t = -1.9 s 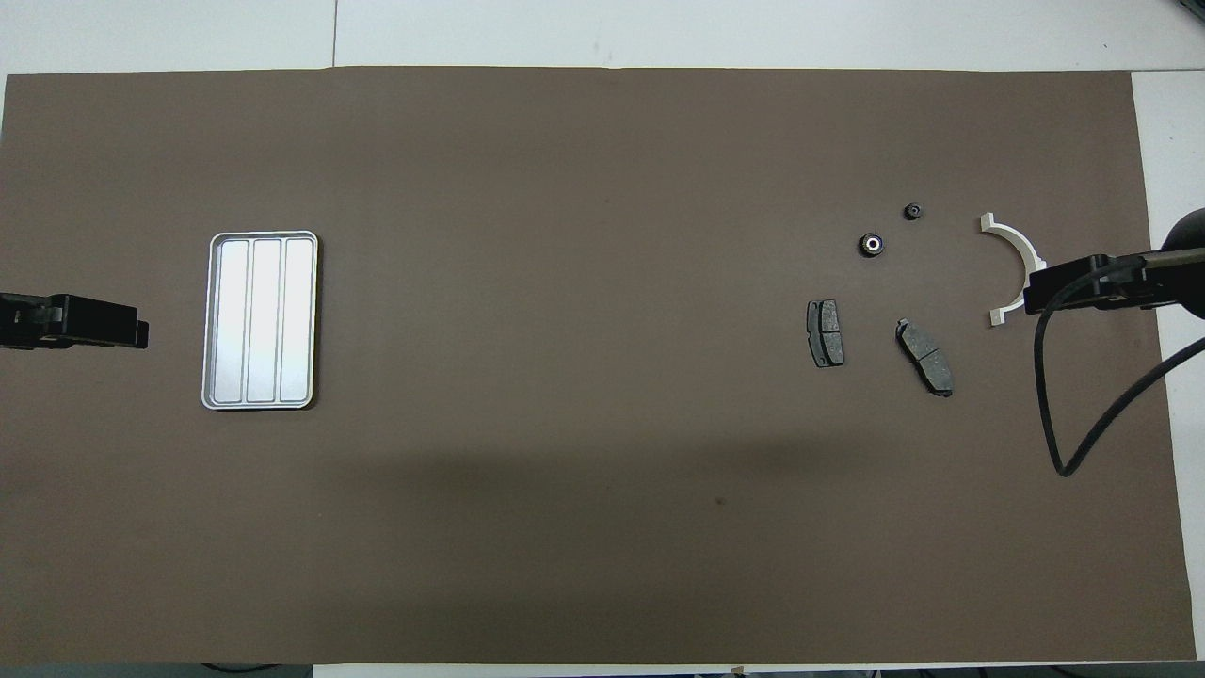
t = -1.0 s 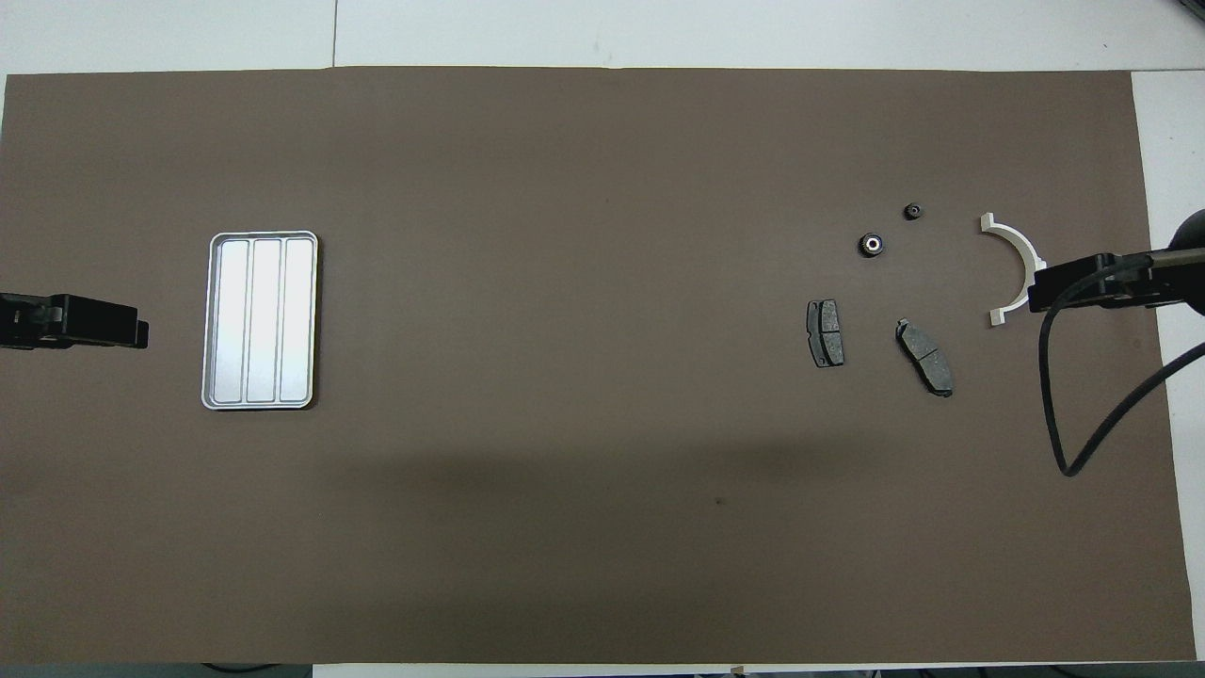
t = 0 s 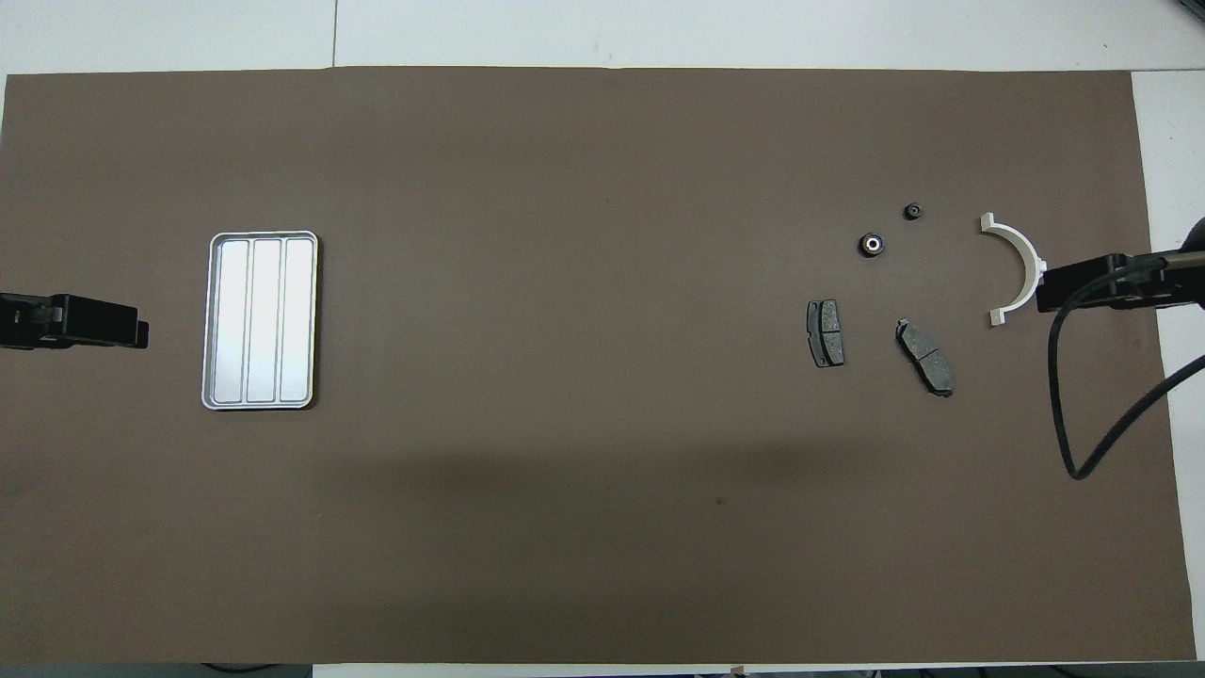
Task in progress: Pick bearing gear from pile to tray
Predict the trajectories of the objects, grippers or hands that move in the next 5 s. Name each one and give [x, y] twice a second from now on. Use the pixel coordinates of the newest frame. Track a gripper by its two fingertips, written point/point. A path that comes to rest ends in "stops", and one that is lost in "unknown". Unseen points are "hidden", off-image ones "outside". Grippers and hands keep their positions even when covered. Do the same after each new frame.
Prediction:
robot's left gripper: [134, 334]/[27, 336] [134, 334]/[27, 336] [134, 334]/[27, 336] [132, 334]/[25, 336] [119, 358]/[12, 364] [128, 359]/[21, 362] [164, 309]/[57, 307] [210, 299]/[106, 283] [246, 353]/[152, 337] [237, 349]/[142, 333] [237, 348]/[141, 332]
robot's right gripper: [1160, 298]/[1049, 302] [1160, 299]/[1050, 302] [1135, 288]/[1029, 291] [1076, 277]/[983, 280] [1020, 264]/[939, 259] [980, 259]/[906, 248] [944, 262]/[875, 243] [918, 261]/[855, 243] [912, 257]/[850, 240] stops

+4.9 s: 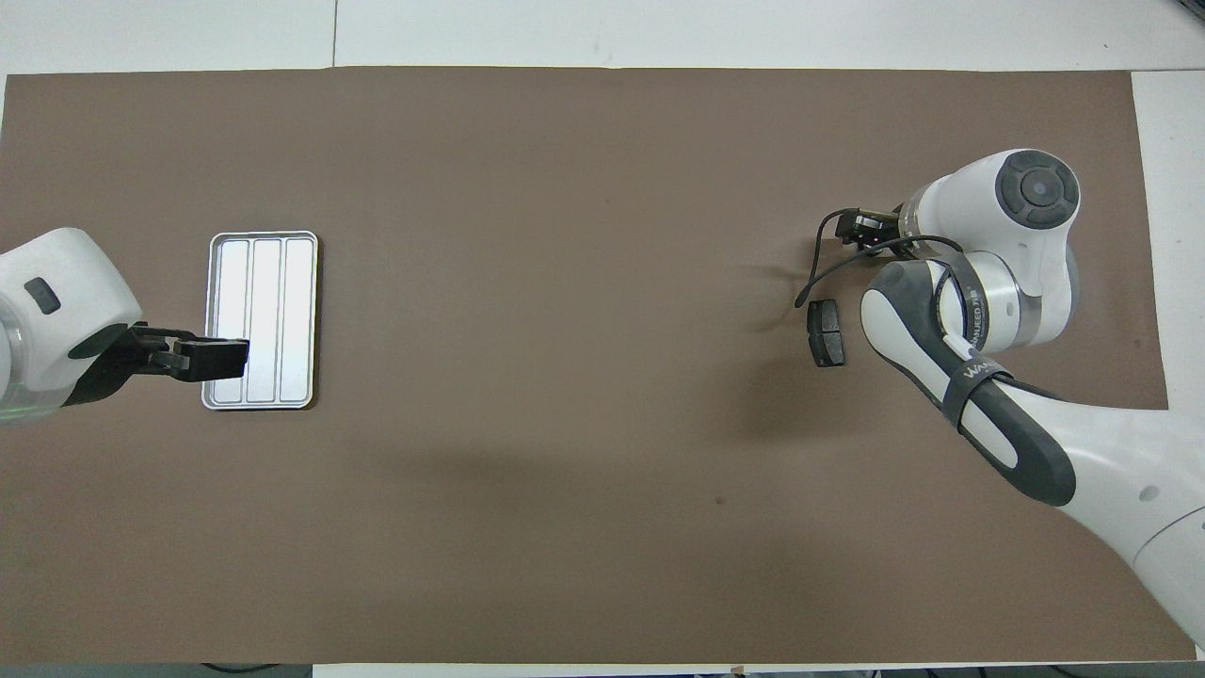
robot's left gripper: [237, 348]/[141, 332] [235, 348]/[139, 332] [234, 346]/[138, 331] [235, 343]/[139, 328] [328, 295]/[243, 280] [454, 237]/[379, 219] [515, 272]/[444, 255] [345, 277]/[269, 260] [295, 275]/[219, 258] [299, 275]/[224, 258] [306, 272]/[231, 255]
robot's right gripper: [907, 253]/[851, 238] [903, 251]/[857, 239] [892, 248]/[859, 238] [882, 245]/[859, 238] [902, 246]/[878, 241] [950, 234]/[921, 231] [859, 262]/[828, 256] [769, 297]/[739, 286] [684, 335]/[656, 320] [620, 387]/[595, 372] [599, 420]/[576, 407]

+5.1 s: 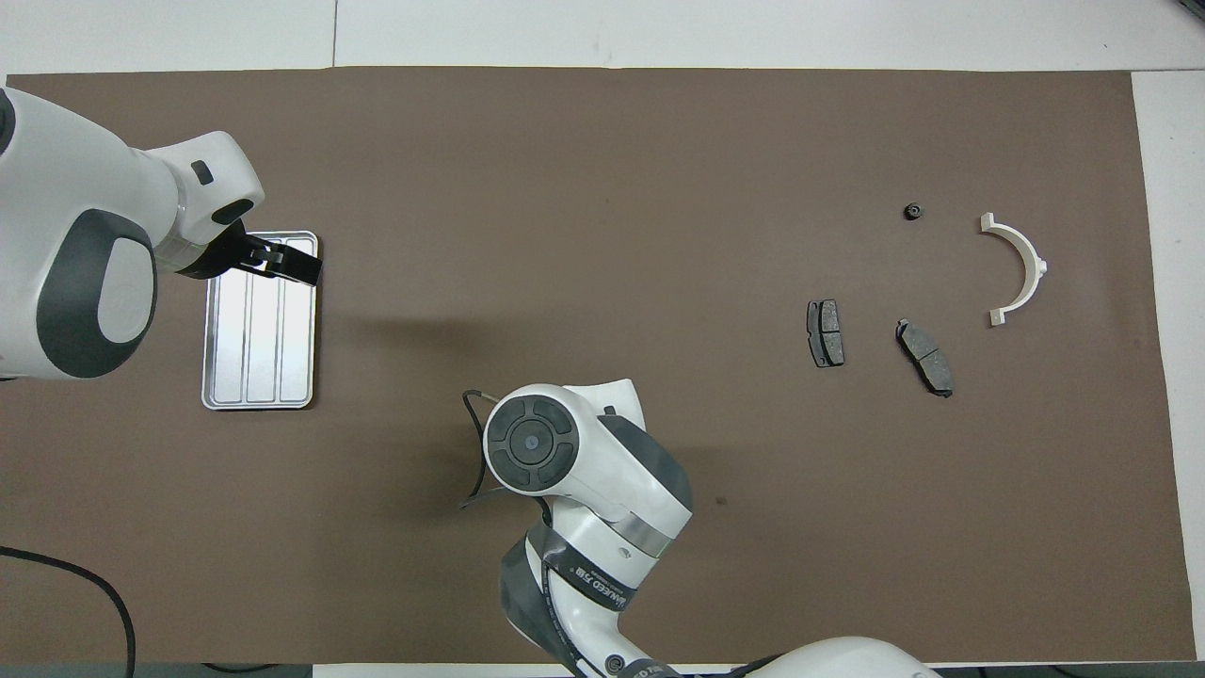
robot's left gripper: [308, 273]/[234, 257] [311, 273]/[237, 256] [314, 274]/[240, 257] [363, 280]/[286, 269] [504, 341]/[421, 339] [540, 390]/[461, 392] [576, 420]/[501, 424] [603, 432]/[529, 433] [599, 445]/[529, 446] stops
robot's right gripper: [585, 430]/[563, 417] [572, 434]/[551, 422] [577, 434]/[551, 417] [622, 395]/[568, 353] [720, 329]/[654, 295] [849, 264]/[772, 255] [949, 221]/[873, 224] [967, 216]/[896, 217] [955, 221]/[889, 222] [949, 218]/[886, 219] [948, 213]/[891, 213]

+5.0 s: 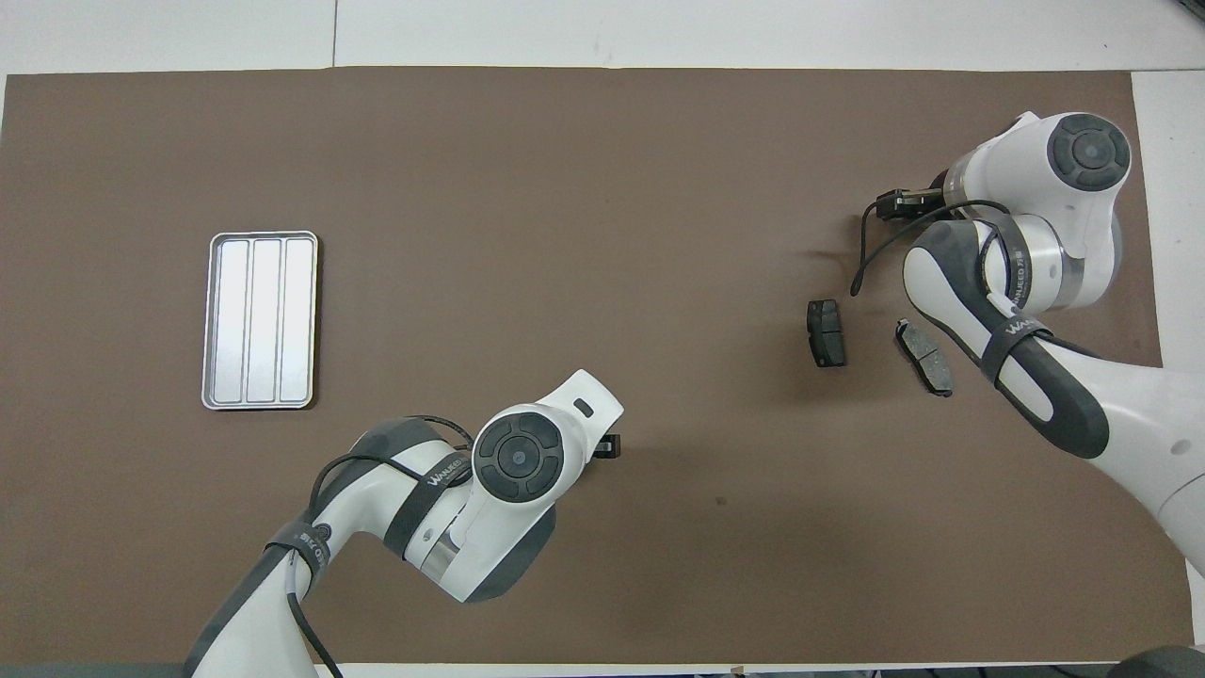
robot's left gripper: [595, 442]/[529, 443] [594, 440]/[529, 441] [593, 439]/[528, 439] [589, 437]/[535, 437] [580, 434]/[544, 434] [574, 433]/[549, 433] [486, 390]/[460, 390] [322, 364]/[296, 359] [247, 360]/[221, 352] [258, 349]/[233, 341] [274, 350]/[250, 343]
robot's right gripper: [949, 213]/[891, 213] [939, 209]/[898, 209] [926, 206]/[909, 206] [926, 207]/[909, 206] [944, 212]/[927, 212] [969, 214]/[950, 214] [973, 224]/[951, 225] [867, 264]/[845, 261] [730, 333]/[710, 324] [647, 400]/[630, 389] [618, 427]/[602, 417]

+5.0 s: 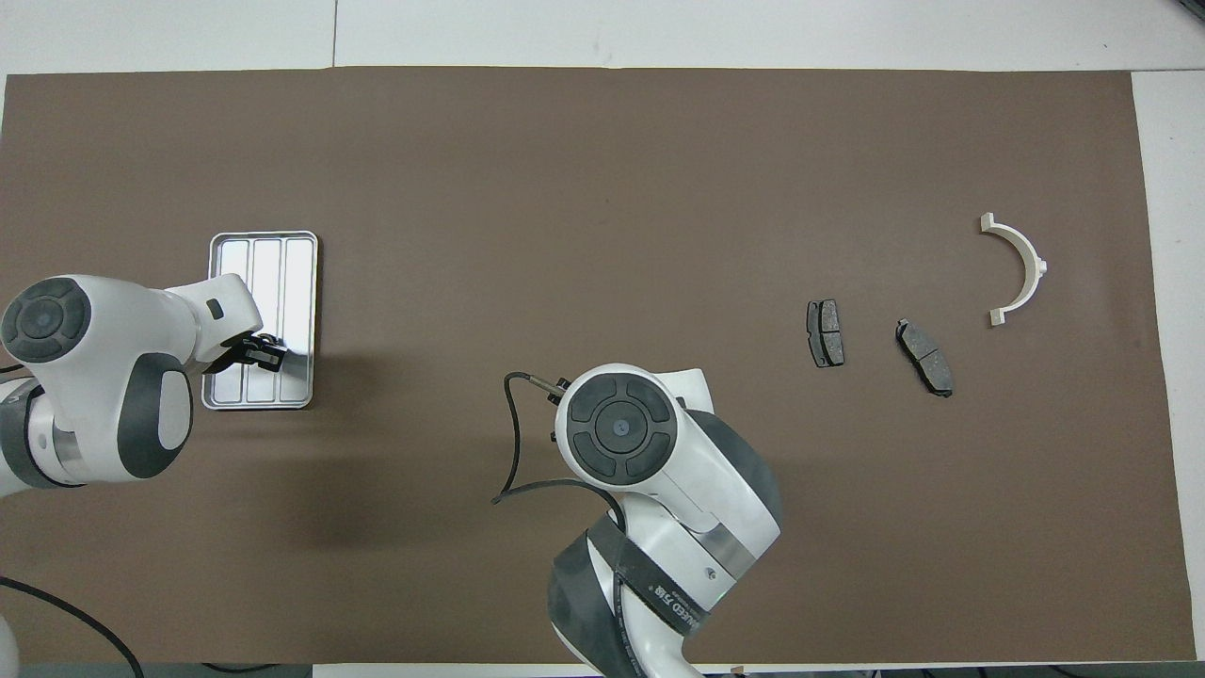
robot's left gripper: [273, 350]/[249, 342] [277, 352]/[250, 344] [274, 358]/[234, 345] [312, 358]/[268, 349] [327, 359]/[284, 351] [329, 357]/[285, 353] [451, 381]/[406, 384] [523, 403]/[484, 407] [585, 407]/[547, 413] [609, 417]/[572, 421] [620, 437]/[583, 441]
robot's right gripper: [618, 426]/[602, 416] [622, 433]/[607, 423] [616, 441]/[602, 432] [613, 439]/[599, 431] [622, 438]/[595, 421] [683, 382]/[624, 343] [764, 320]/[694, 295] [849, 277]/[772, 271] [856, 269]/[778, 269] [856, 269]/[779, 269] [873, 261]/[795, 265]

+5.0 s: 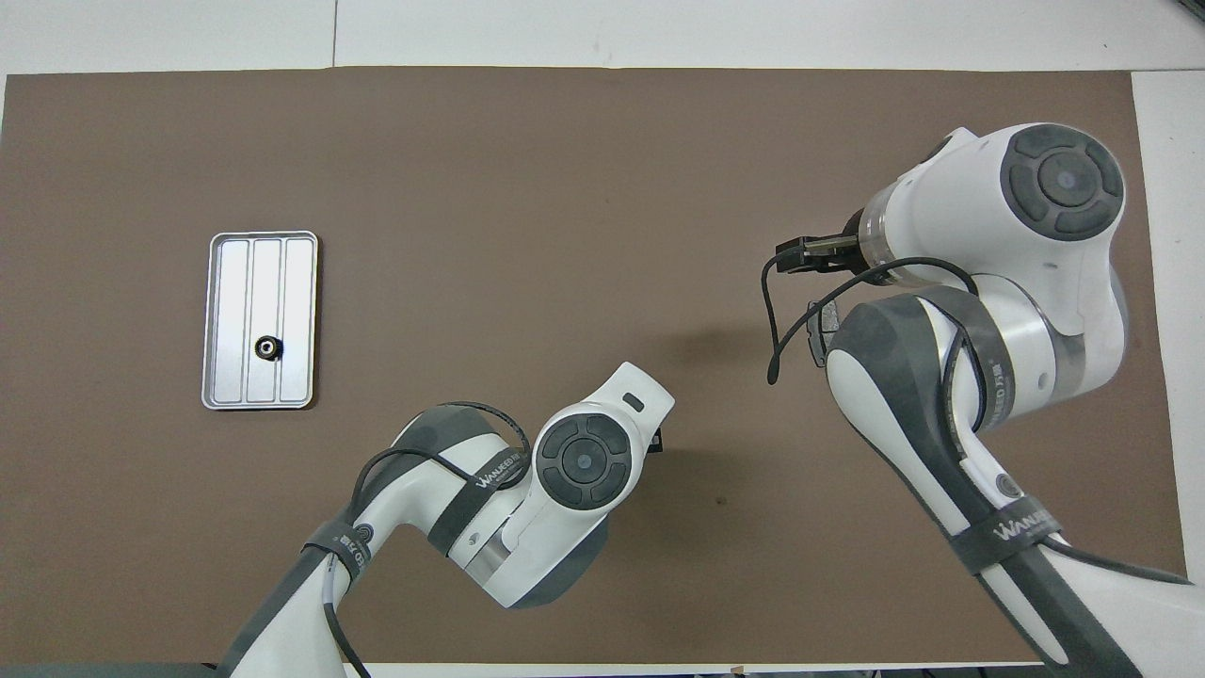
robot's left gripper: [621, 438]/[584, 442] [618, 445]/[576, 449] [617, 445]/[578, 449] [625, 448]/[583, 452] [623, 449]/[583, 453] [622, 449]/[587, 452] [612, 449]/[598, 451] [549, 428]/[534, 429] [318, 352]/[303, 350] [237, 329]/[223, 326] [272, 322]/[259, 319]
robot's right gripper: [875, 260]/[796, 265] [925, 251]/[844, 264] [1009, 289]/[915, 303] [1070, 333]/[966, 345] [1099, 318]/[991, 327] [1091, 314]/[984, 323] [1092, 314]/[986, 323] [1092, 314]/[986, 322] [1092, 312]/[986, 320] [1083, 304]/[979, 311] [1087, 302]/[982, 310]

